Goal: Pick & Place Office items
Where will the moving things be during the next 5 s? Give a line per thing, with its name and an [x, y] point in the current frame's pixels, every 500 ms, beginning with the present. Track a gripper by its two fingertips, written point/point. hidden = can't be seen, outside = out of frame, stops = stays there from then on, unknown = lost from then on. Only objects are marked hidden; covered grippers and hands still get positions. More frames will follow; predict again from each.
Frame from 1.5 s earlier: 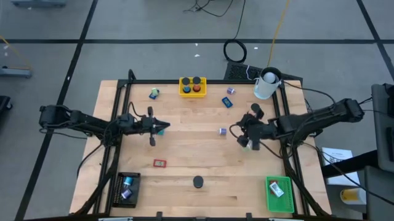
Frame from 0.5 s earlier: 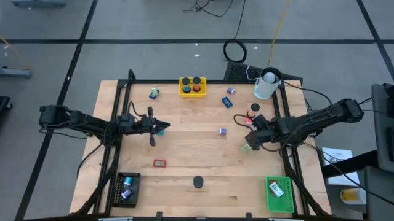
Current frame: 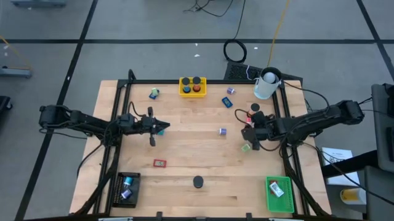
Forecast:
purple thread spool: [222, 131] [222, 131] [222, 131] [222, 131] [222, 131] [222, 131] [222, 131] [222, 131] [213, 130] [209, 136] [209, 138]
robot's left gripper: [170, 124]/[170, 125] [170, 124]/[171, 125] [170, 124]/[171, 126] [171, 125]/[171, 126] [171, 127]/[171, 128] [171, 127]/[171, 128] [171, 127]/[171, 128] [171, 126]/[171, 127] [177, 126]/[177, 129] [194, 136]/[195, 142] [200, 130]/[203, 136]
robot's right gripper: [245, 125]/[255, 120] [244, 122]/[253, 119] [239, 122]/[248, 118] [227, 133]/[232, 124] [221, 137]/[223, 126] [222, 138]/[223, 129] [222, 135]/[224, 129] [222, 135]/[223, 130] [212, 132]/[213, 127] [208, 138]/[209, 132] [208, 140]/[209, 134]

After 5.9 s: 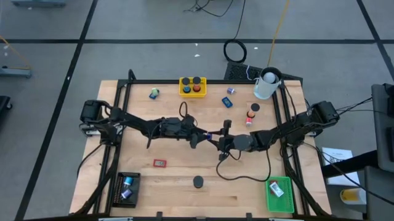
purple thread spool: [208, 137] [207, 136] [207, 135] [206, 135] [204, 135] [192, 142] [162, 163] hidden hidden hidden hidden
robot's left gripper: [207, 132]/[210, 136] [207, 133]/[210, 138] [208, 133]/[210, 138] [208, 135]/[209, 138] [207, 132]/[208, 135] [196, 137]/[197, 142] [155, 167]/[155, 173] [131, 183]/[132, 189] [131, 181]/[133, 187] [131, 179]/[133, 190] [127, 174]/[128, 181]
robot's right gripper: [208, 138]/[208, 133] [207, 138]/[208, 132] [206, 140]/[207, 134] [206, 139]/[207, 133] [207, 136]/[211, 124] [212, 134]/[216, 125] [212, 136]/[213, 133] stops

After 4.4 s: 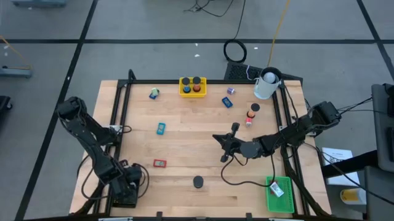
robot's left gripper: [131, 180]/[133, 189] [128, 175]/[129, 184] [128, 179]/[129, 182] [130, 182]/[130, 182] [132, 180]/[132, 180] [128, 189]/[128, 190] [131, 183]/[131, 184] [130, 183]/[130, 183] [129, 176]/[129, 177] [151, 156]/[152, 157] [166, 136]/[166, 136]
robot's right gripper: [213, 135]/[213, 135] [213, 135]/[213, 135] [213, 135]/[213, 135] [213, 135]/[213, 135] [213, 135]/[213, 135] [213, 135]/[213, 135] [213, 135]/[213, 135] [213, 135]/[213, 135] [213, 135]/[213, 135] [213, 135]/[213, 135] [226, 130]/[226, 130]

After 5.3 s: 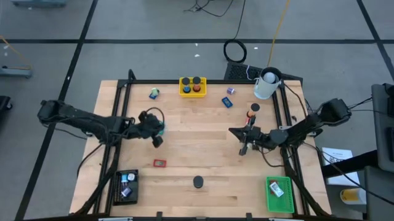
teal eraser: [161, 129] [161, 129] hidden hidden hidden [191, 138] [208, 144] stops
robot's left gripper: [164, 126]/[165, 127] [160, 125]/[164, 129] [156, 124]/[165, 131] [158, 128]/[163, 133] [160, 130]/[164, 134] [193, 135]/[194, 141] [211, 142]/[211, 148] [208, 142]/[209, 149] [200, 138]/[200, 147] [191, 138]/[191, 138] [179, 133]/[179, 134]
robot's right gripper: [229, 128]/[229, 128] [227, 127]/[227, 127] [227, 128]/[227, 128] [227, 128]/[227, 128] [227, 128]/[227, 128] [227, 130]/[227, 130] [227, 130]/[227, 130] [227, 130]/[227, 130] [227, 131]/[227, 131] [226, 131]/[226, 131] [219, 136]/[219, 135]

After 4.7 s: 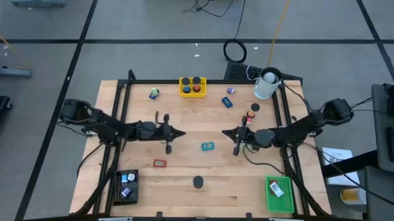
teal eraser: [207, 146] [207, 146] [207, 146] [207, 146] [207, 146] [207, 146] [207, 146] [228, 158] [249, 170] [262, 177] hidden
robot's right gripper: [222, 131]/[222, 131] [218, 137]/[219, 134] [212, 143]/[215, 134] [209, 150]/[211, 138] [209, 148]/[209, 137] [208, 150]/[209, 140] [209, 148]/[209, 143] [223, 157]/[224, 151] [247, 180]/[249, 174] [273, 188]/[278, 184] [284, 201]/[287, 195]

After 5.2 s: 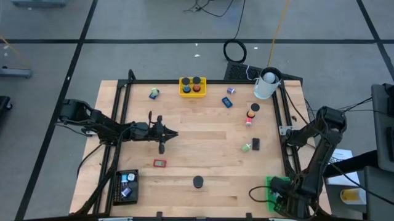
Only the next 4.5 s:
robot's left gripper: [178, 133]/[179, 135] [178, 133]/[178, 135] [178, 133]/[178, 135] [178, 133]/[178, 135] [180, 131]/[180, 133] [185, 127]/[185, 129] [181, 131]/[181, 133] [179, 136]/[180, 138] [179, 136]/[179, 138] [179, 133]/[179, 134]
robot's right gripper: [283, 202]/[286, 196] [282, 204]/[285, 197] [285, 206]/[289, 199] [271, 193]/[271, 193] [245, 175]/[245, 175] [220, 163]/[220, 163] [213, 150]/[214, 147] [224, 137]/[228, 129] [232, 141]/[237, 130] [236, 132]/[244, 123]

